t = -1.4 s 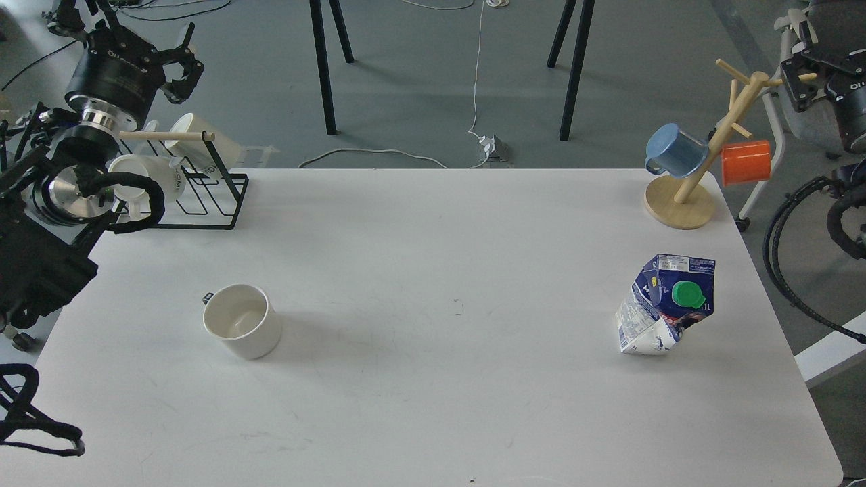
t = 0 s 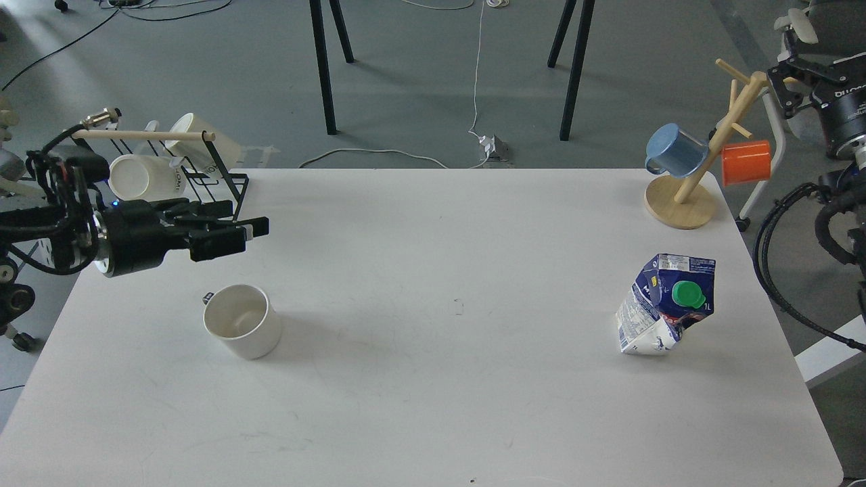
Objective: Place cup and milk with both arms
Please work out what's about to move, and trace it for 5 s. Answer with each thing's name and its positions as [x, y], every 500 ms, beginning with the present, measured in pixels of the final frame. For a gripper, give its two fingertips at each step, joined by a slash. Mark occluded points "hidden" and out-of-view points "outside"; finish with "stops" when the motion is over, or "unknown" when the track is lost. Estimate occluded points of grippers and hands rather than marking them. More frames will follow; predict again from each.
white mug with black handle: [242, 322] [242, 322] [245, 316] [328, 324] [440, 338] [462, 338] stops
blue milk carton with green cap: [664, 304] [664, 304] [664, 304] [664, 304] [664, 304] [664, 304] [664, 304] [664, 304] [664, 304] [647, 298] [649, 303]
robot's left gripper: [259, 229]/[226, 216] [230, 308]/[214, 291] [221, 303]/[221, 303] [331, 232]/[331, 232] [450, 304]/[450, 303] [458, 326]/[441, 291] [470, 124]/[431, 127] outside outside/[239, 41] stops
robot's right gripper: outside/[783, 37] [858, 15]/[770, 45] [858, 15]/[771, 45] [863, 12]/[774, 43] outside outside outside/[779, 39] outside/[807, 199] [794, 332]/[724, 343] [706, 322]/[647, 336] [654, 341]/[598, 361]

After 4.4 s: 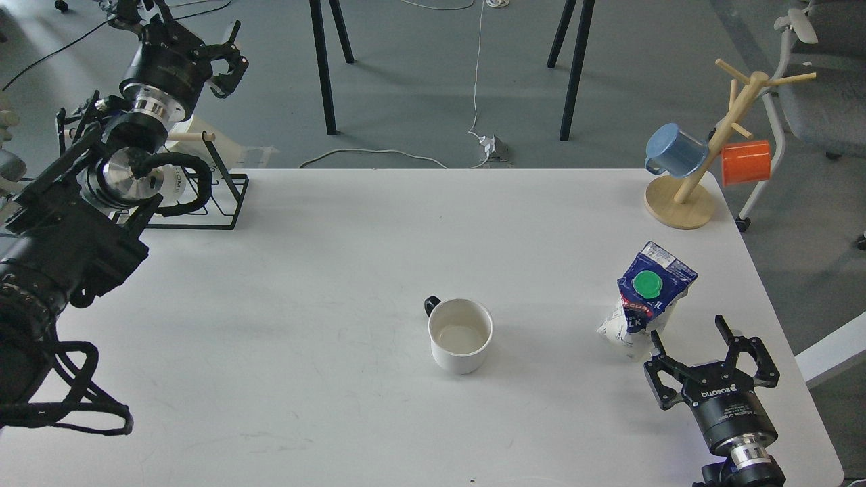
blue milk carton with green cap: [647, 298] [648, 303] [653, 301] [657, 299] [658, 298] [639, 292] [607, 288] [575, 301] [543, 313] [525, 321] [525, 321]
robot's left gripper: outside/[241, 38] outside/[238, 42] outside/[239, 43] outside/[239, 46] [178, 0]/[237, 50] [177, 0]/[236, 50] [173, 2]/[231, 52] [162, 4]/[220, 54] [164, 10]/[222, 60] [166, 13]/[223, 63] [154, 9]/[213, 60]
robot's right gripper: [710, 322]/[651, 335] [661, 338]/[605, 358] [638, 331]/[582, 349] [676, 316]/[617, 328] [665, 314]/[635, 319] [654, 316]/[642, 318] [612, 306]/[601, 309] [541, 327]/[530, 331] [542, 329]/[512, 342] [559, 335]/[504, 360] [633, 397]/[580, 428]

